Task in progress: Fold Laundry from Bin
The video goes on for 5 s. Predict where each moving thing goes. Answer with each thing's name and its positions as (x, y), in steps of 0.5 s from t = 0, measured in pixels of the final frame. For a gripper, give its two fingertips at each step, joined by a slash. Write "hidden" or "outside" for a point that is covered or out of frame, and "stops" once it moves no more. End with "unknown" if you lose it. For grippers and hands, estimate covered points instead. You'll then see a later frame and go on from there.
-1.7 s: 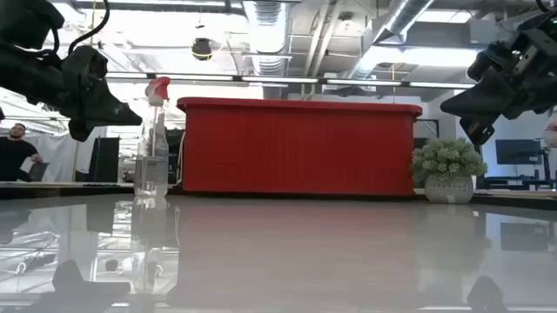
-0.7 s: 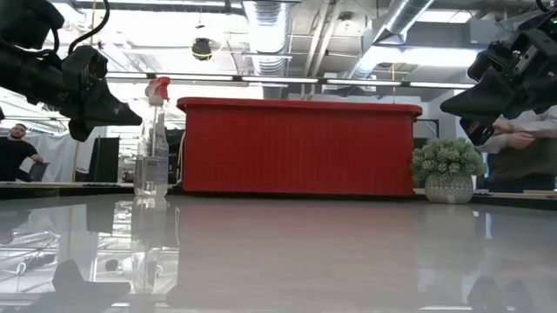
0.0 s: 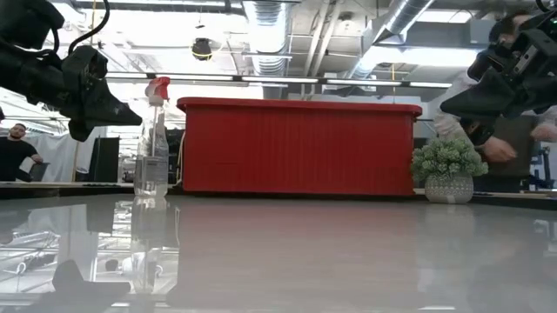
robot's left gripper: (141, 123)/(141, 123) (142, 121)/(142, 121) (146, 114)/(146, 114) (160, 61)/(160, 61) (182, 59)/(183, 52) (201, 48)/(202, 41) (244, 52)/(250, 52) (242, 81)/(249, 83) (229, 113)/(232, 118) (220, 119)/(222, 126) (217, 108)/(218, 109)
robot's right gripper: (442, 105)/(441, 107) (442, 105)/(441, 107) (430, 74)/(429, 76) (423, 38)/(422, 41) (369, 28)/(369, 33) (323, 48)/(325, 55) (336, 62)/(335, 70) (350, 54)/(347, 64) (344, 58)/(342, 67) (340, 59)/(339, 67) (340, 61)/(338, 67)

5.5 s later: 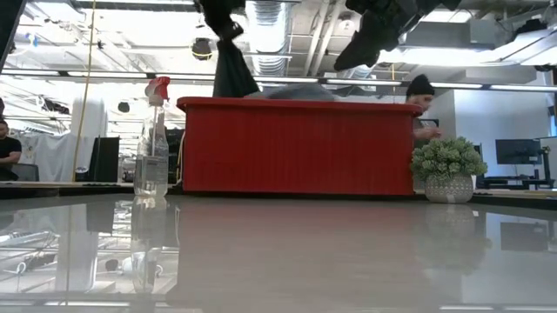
dark blue jeans: (245, 106) (231, 76) (221, 56) (210, 67) (210, 108) (196, 112) (170, 116) (145, 121) (131, 123) stops
robot's left gripper: (225, 39)/(225, 39) outside outside outside outside (156, 52)/(153, 48) (181, 77)/(170, 60) (60, 89)/(55, 67) (122, 28)/outside (212, 118)/(213, 113) (201, 174)/(201, 176)
robot's right gripper: (336, 59)/(334, 65) (331, 62)/(330, 67) (328, 62)/(328, 67) (333, 66)/(333, 71) (354, 85)/(352, 91) (344, 107)/(342, 113) (338, 87)/(334, 97) (335, 92)/(330, 100) (336, 97)/(332, 105) (339, 89)/(333, 99) (349, 96)/(342, 107)

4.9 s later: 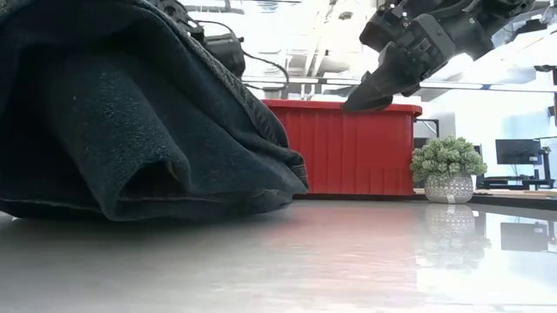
dark blue jeans: (132, 123) (128, 137) (128, 154) (130, 157) (129, 158) (129, 158) (126, 156) (137, 154) (202, 150) (303, 145) (326, 157)
robot's left gripper: (202, 169)/(202, 170) (202, 192)/(202, 191) (241, 106)/(241, 106) (240, 89)/(240, 89) (239, 94)/(239, 94) (239, 95)/(239, 95) (240, 101)/(239, 98) (227, 72)/(227, 64) (225, 34)/(226, 23) (240, 70)/(241, 58) (256, 145)/(262, 125)
robot's right gripper: (349, 95)/(341, 106) (355, 103)/(347, 114) (355, 103)/(348, 115) (294, 94)/(297, 112) (278, 123)/(285, 156) (255, 117)/(263, 158) (239, 124)/(244, 141) (254, 119)/(255, 122) (327, 61)/(326, 63) outside (392, 69)/(391, 71)

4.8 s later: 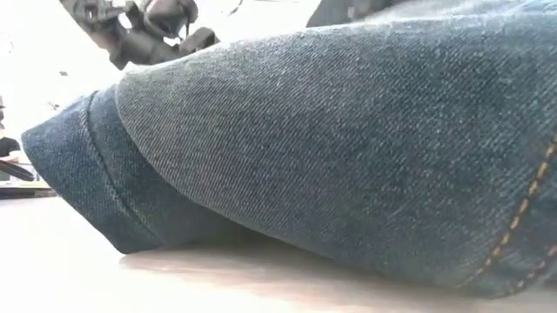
dark blue jeans: (326, 152) (326, 163) (323, 162) (330, 166) (316, 154) (305, 153) (297, 165) (291, 173) (289, 172) stops
robot's left gripper: (247, 121)/(251, 102) (287, 183)/(298, 168) (315, 165)/(329, 157) (334, 216)/(352, 210) (353, 175)/(354, 175) (341, 70)/(341, 69) (298, 88)/(297, 89) (310, 93)/(308, 95) (312, 89)/(311, 91) (312, 89)/(311, 90) (309, 96)/(309, 100)
robot's right gripper: (388, 11)/(386, 14) (414, 137)/(414, 139) (434, 157)/(434, 159) (440, 160)/(441, 163) (444, 157)/(443, 159) (422, 68)/(420, 72) (443, 84)/(435, 93) (396, 45)/(391, 55) (376, 53)/(364, 66) (368, 77)/(355, 87) (362, 60)/(361, 61)

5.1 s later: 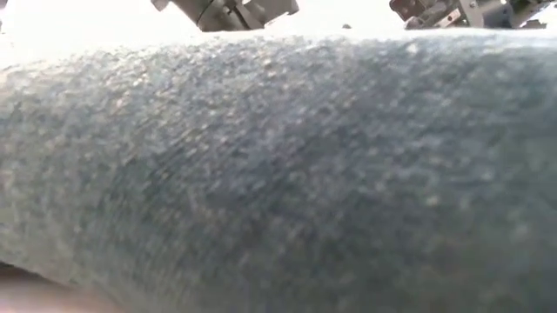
dark blue jeans: (287, 170) (289, 172) (289, 172) (289, 172) (285, 170) (191, 130) (257, 104) (278, 101) (254, 97) (254, 97) (278, 96)
robot's left gripper: (303, 100)/(304, 104) (319, 99)/(325, 85) (323, 103)/(331, 84) (345, 104)/(349, 85) (336, 46)/(336, 44) outside outside outside outside outside outside
robot's right gripper: (364, 61)/(364, 62) (403, 78)/(402, 78) (402, 78)/(401, 78) (398, 60)/(397, 60) (388, 33)/(386, 34) outside outside (316, 3)/(318, 6) (320, 8)/(320, 8) outside outside

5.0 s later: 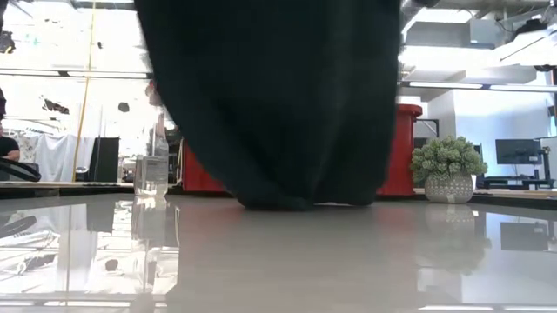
dark blue jeans: (278, 96) (399, 109) (487, 97) (488, 94) (489, 91) (513, 85) (487, 96) (468, 102) (459, 103) (458, 103) (446, 106)

